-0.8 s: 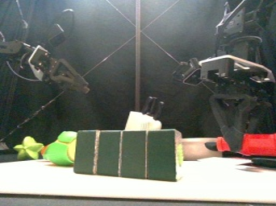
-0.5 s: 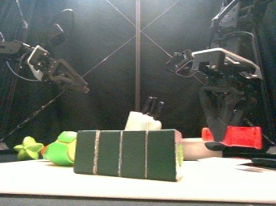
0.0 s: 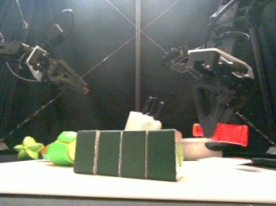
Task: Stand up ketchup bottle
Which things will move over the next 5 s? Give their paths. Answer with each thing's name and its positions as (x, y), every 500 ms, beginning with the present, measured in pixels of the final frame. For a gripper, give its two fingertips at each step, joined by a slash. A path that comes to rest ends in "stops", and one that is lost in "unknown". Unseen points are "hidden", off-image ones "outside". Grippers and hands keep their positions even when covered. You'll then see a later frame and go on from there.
red ketchup bottle: (223, 133) (212, 130) (190, 117) (167, 104) (153, 94) (150, 90) (148, 88) (149, 90) (150, 90) (148, 92) (147, 96)
left gripper: (88, 90)/(85, 92) (88, 91)/(85, 93) (88, 89)/(86, 91) (89, 86)/(87, 89) (98, 80)/(96, 85) (120, 69)/(117, 79) (138, 63)/(133, 76) (144, 66)/(139, 81) (145, 70)/(141, 81) (143, 74)/(140, 82) (141, 76)/(138, 86)
right gripper: (208, 138)/(213, 135) (198, 135)/(204, 131) (176, 117)/(184, 117) (155, 100)/(163, 102) (141, 88)/(150, 92) (139, 83)/(148, 87) (139, 81)/(148, 85) (140, 83)/(149, 86) (140, 83)/(149, 86) (139, 83)/(151, 89) (138, 83)/(154, 92)

